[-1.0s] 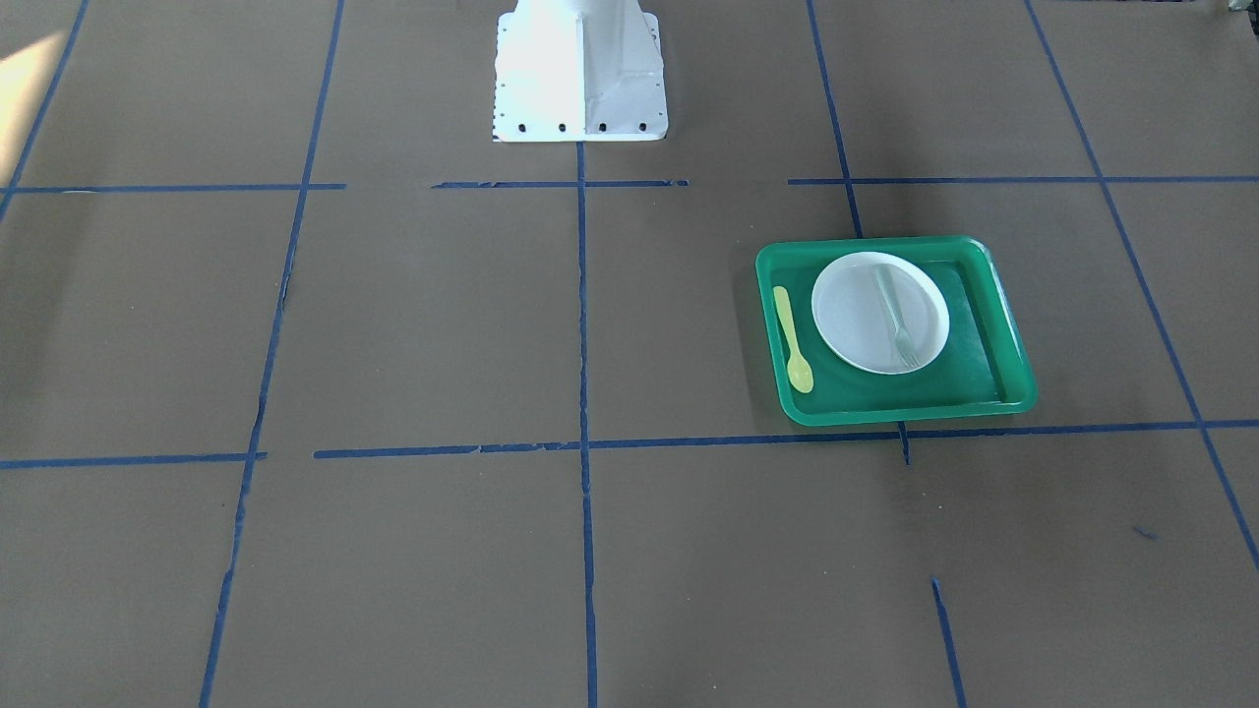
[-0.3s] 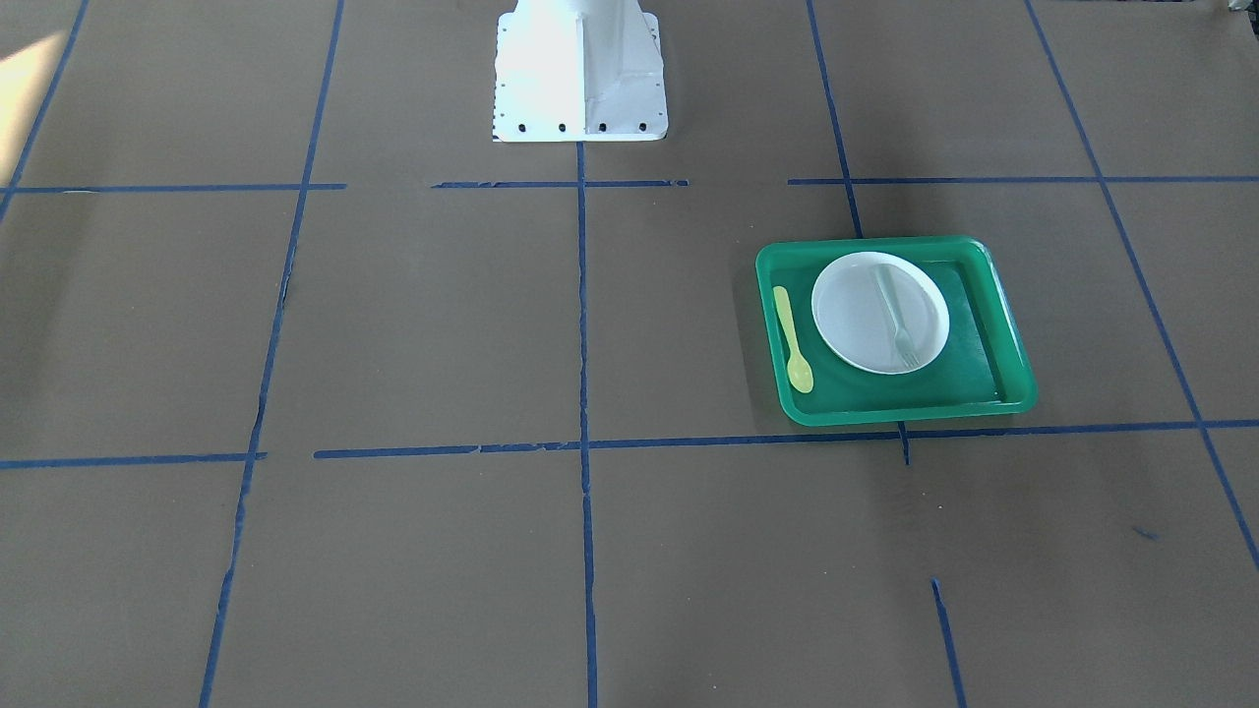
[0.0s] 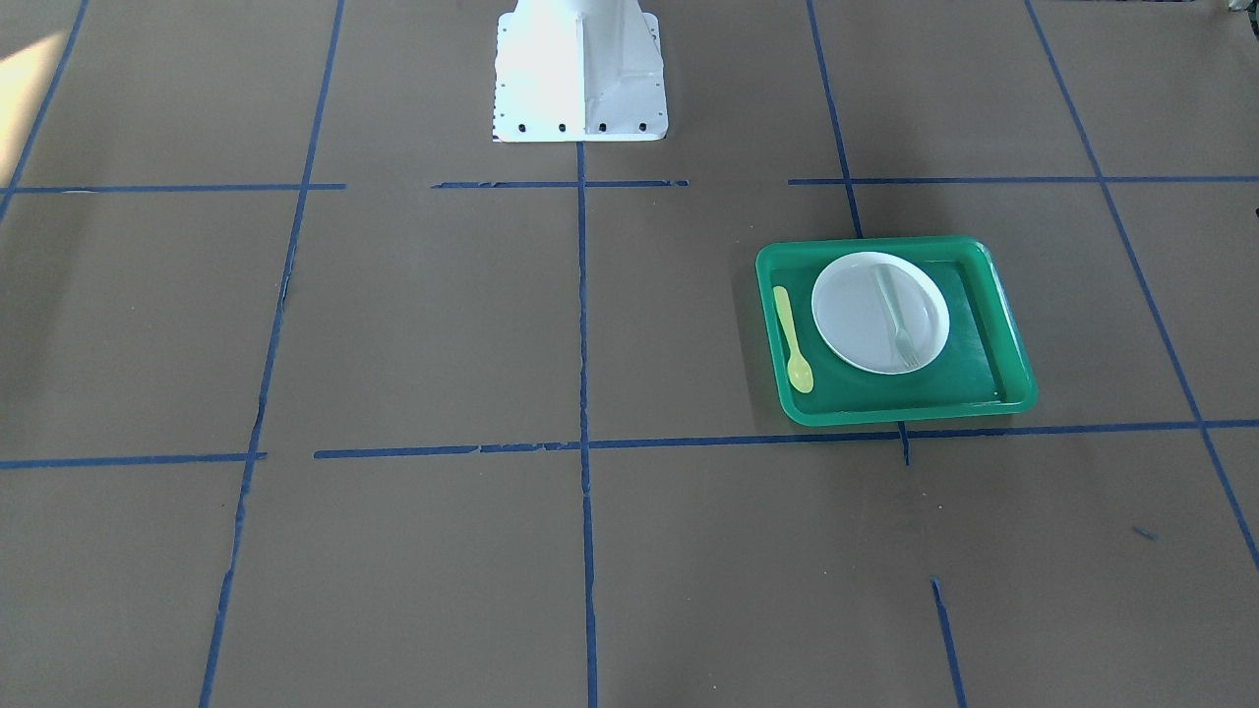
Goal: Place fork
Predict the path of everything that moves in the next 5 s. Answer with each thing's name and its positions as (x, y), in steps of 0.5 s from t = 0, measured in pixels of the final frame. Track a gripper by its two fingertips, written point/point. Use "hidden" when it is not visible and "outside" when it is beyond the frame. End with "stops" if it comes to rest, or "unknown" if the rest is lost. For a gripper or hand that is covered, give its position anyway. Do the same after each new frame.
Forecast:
pale green plastic fork: (893, 313) (893, 313) (893, 313) (893, 313) (893, 313) (893, 313) (895, 315) (897, 318) (925, 320) (963, 323) (983, 327)
robot's left gripper: outside/(1257, 221) (1185, 269)/(1114, 261) (1013, 293)/(951, 292) (939, 308)/(882, 313) (920, 309)/(869, 314) (916, 308)/(870, 314) (912, 310)/(874, 314) (896, 311)/(886, 312) (899, 312)/(888, 313) (961, 320)/(949, 321) (989, 317)/(971, 318)

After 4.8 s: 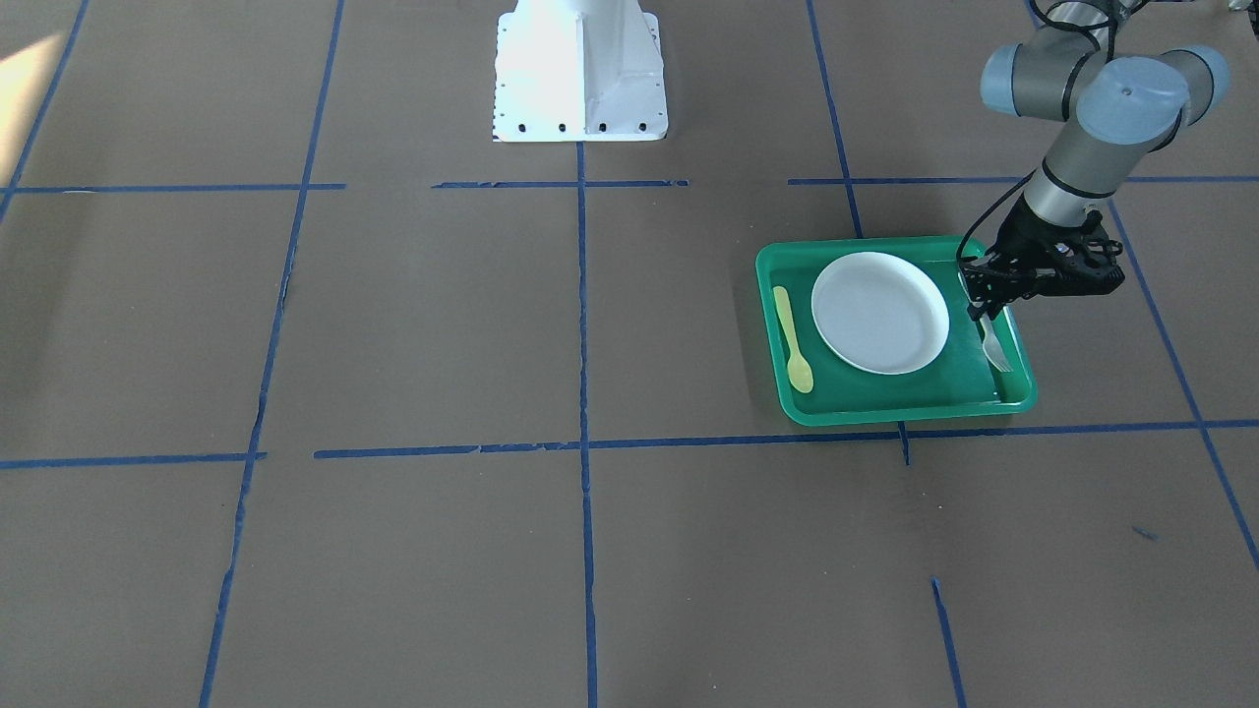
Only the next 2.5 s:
robot's left gripper: (983, 318)/(972, 318) (1005, 313)/(963, 315) (1087, 290)/(1024, 292) outside/(1205, 253) outside outside

